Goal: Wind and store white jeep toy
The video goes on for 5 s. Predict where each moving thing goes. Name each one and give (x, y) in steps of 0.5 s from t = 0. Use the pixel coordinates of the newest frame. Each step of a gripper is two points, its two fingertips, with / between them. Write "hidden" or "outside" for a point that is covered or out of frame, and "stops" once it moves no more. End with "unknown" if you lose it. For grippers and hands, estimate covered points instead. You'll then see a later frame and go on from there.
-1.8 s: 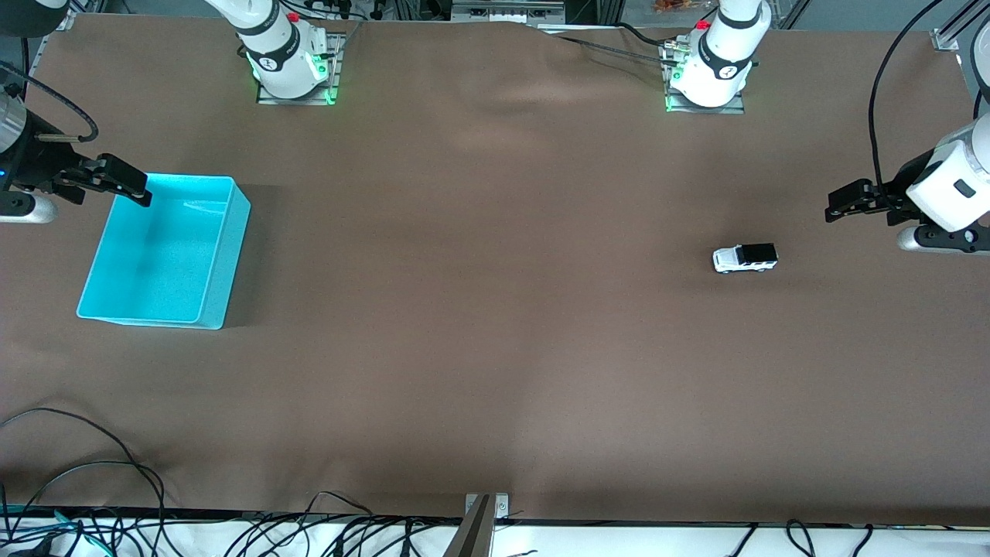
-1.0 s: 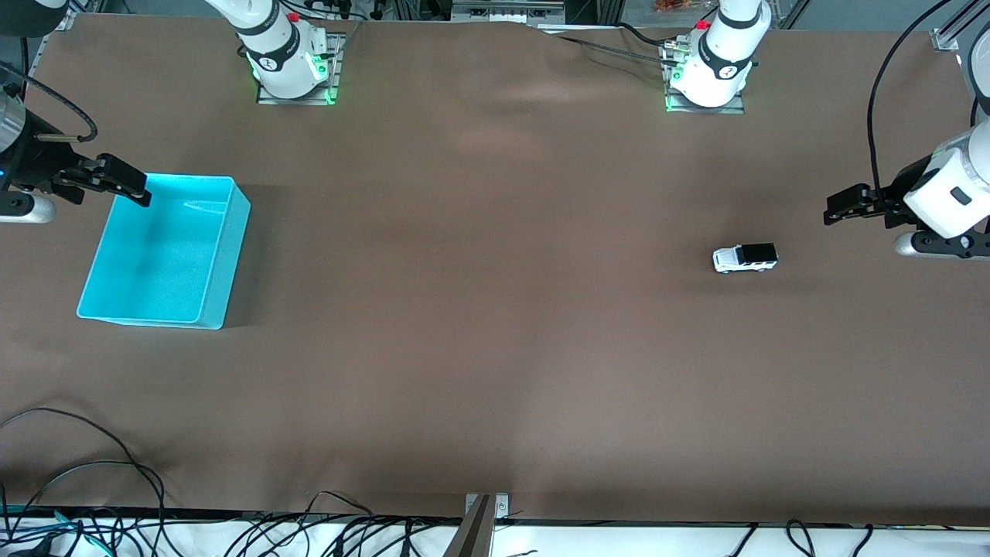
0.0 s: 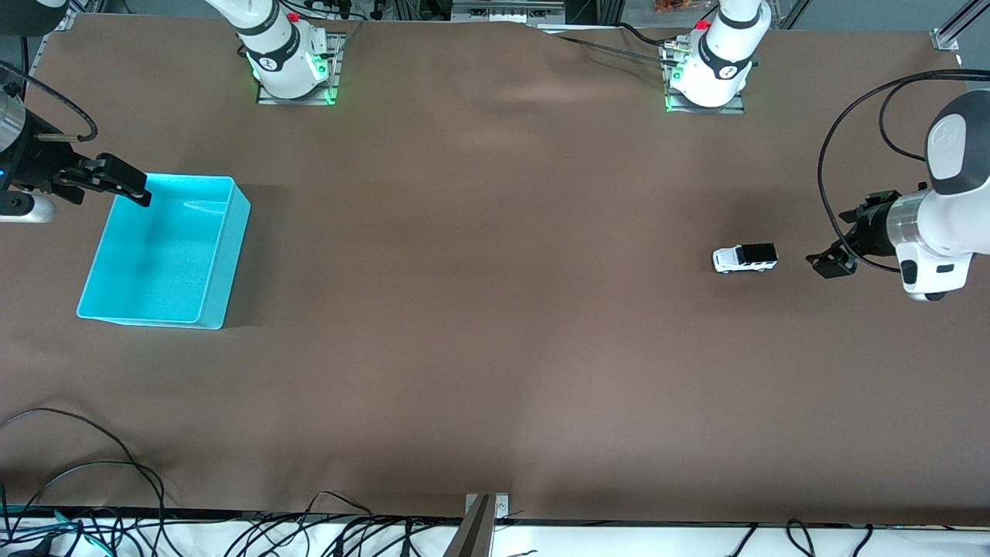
white toy jeep with black roof: (744, 258) (744, 258) (744, 258) (744, 258) (744, 258) (743, 258) (743, 258) (726, 258) (711, 258) (716, 257) (739, 259)
robot's left gripper: (810, 259)/(841, 219) (798, 275)/(805, 230) (783, 277)/(780, 235) (773, 272)/(767, 233) (764, 273)/(758, 235) (752, 275)/(747, 240) (747, 269)/(745, 249) (729, 271)/(728, 251) (713, 268)/(712, 247) (713, 268)/(712, 248) (743, 270)/(742, 250)

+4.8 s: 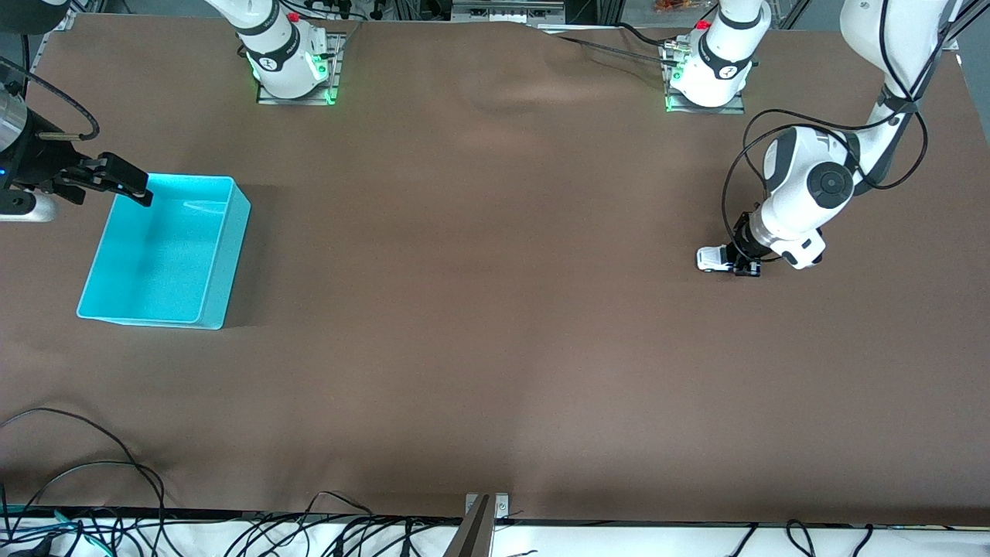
white toy jeep with black roof: (729, 258) (755, 261) (776, 263) (775, 263) (774, 263) (743, 261) (686, 259) (618, 257) (539, 255) (458, 254) (405, 253)
robot's left gripper: (731, 270)/(730, 250) (763, 272)/(762, 252) (786, 273)/(784, 253) (801, 275)/(799, 255) (816, 287)/(810, 253) (855, 292)/(850, 251) (897, 276)/(914, 231) (925, 265)/(969, 234) (909, 254)/(971, 242) (885, 249)/(947, 240) (878, 244)/(939, 236)

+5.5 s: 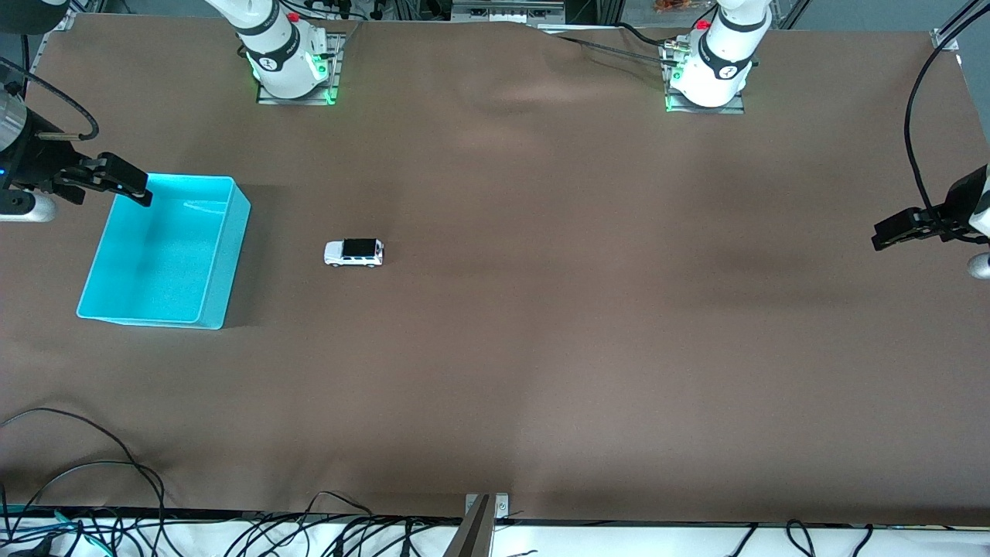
robot's right gripper: (85, 198)/(146, 200) (85, 198)/(146, 200) (85, 198)/(146, 200) (85, 198)/(146, 200) (85, 198)/(147, 200) (87, 197)/(148, 201) (89, 194)/(150, 197) (98, 194)/(158, 198) (114, 202)/(171, 207) (180, 219)/(228, 234) (217, 215)/(258, 235)

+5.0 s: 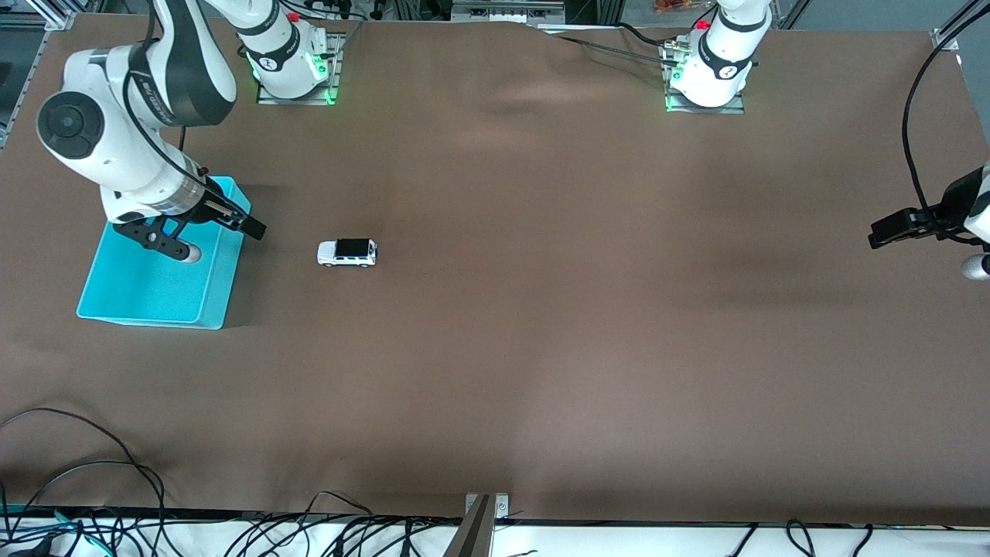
white toy jeep with black roof: (346, 252) (346, 252) (346, 252) (346, 252) (346, 252) (346, 252) (344, 251) (340, 246) (322, 233) (280, 218) (231, 213)
robot's right gripper: (217, 215)/(258, 235) (253, 212)/(283, 240) (297, 212)/(316, 245) (319, 220)/(329, 256) (339, 223)/(347, 258) (344, 228)/(351, 263) (346, 238)/(350, 261) (346, 238)/(350, 257) (328, 223)/(336, 243) (269, 196)/(285, 213) (197, 178)/(216, 191)

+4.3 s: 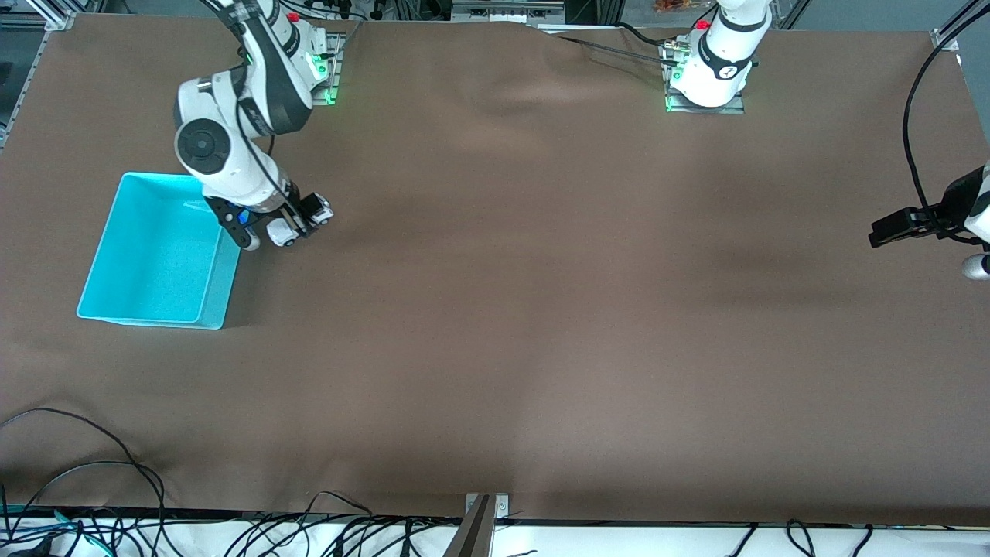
white toy jeep with black roof: (300, 220) (251, 215) (201, 210) (152, 206) (156, 214) (161, 219) stops
robot's right gripper: (296, 207)/(309, 225) (227, 180)/(245, 195) (158, 175)/(178, 186) (144, 197)/(165, 205) (147, 206)/(168, 213) (156, 214)/(177, 220) (147, 207)/(184, 219) (122, 191)/(162, 204) (100, 189)/(145, 201) (51, 176)/(99, 188) (52, 164)/(105, 177)

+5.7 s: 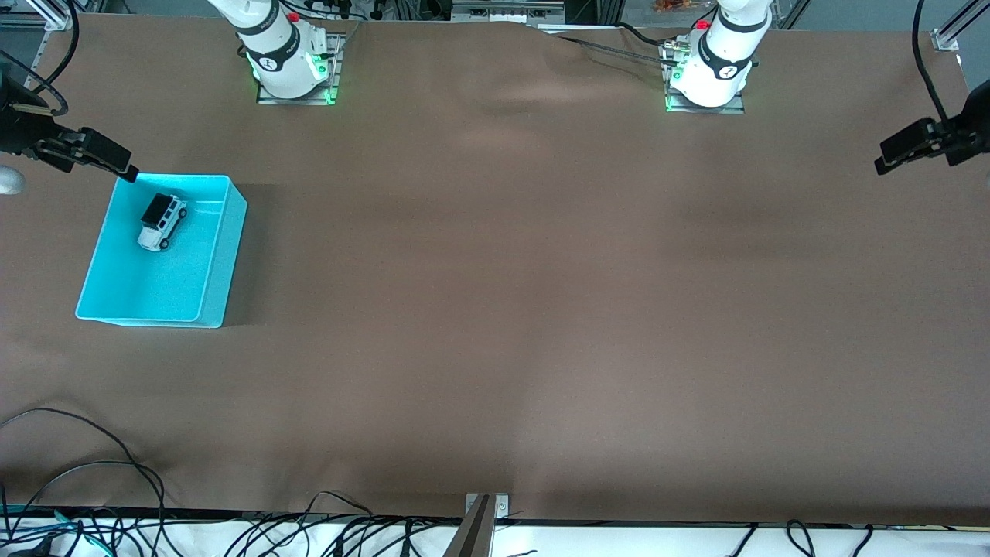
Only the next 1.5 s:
robot's left gripper: (880, 167)/(946, 159) (879, 197)/(941, 189) (889, 205)/(949, 197) (880, 206)/(938, 200)

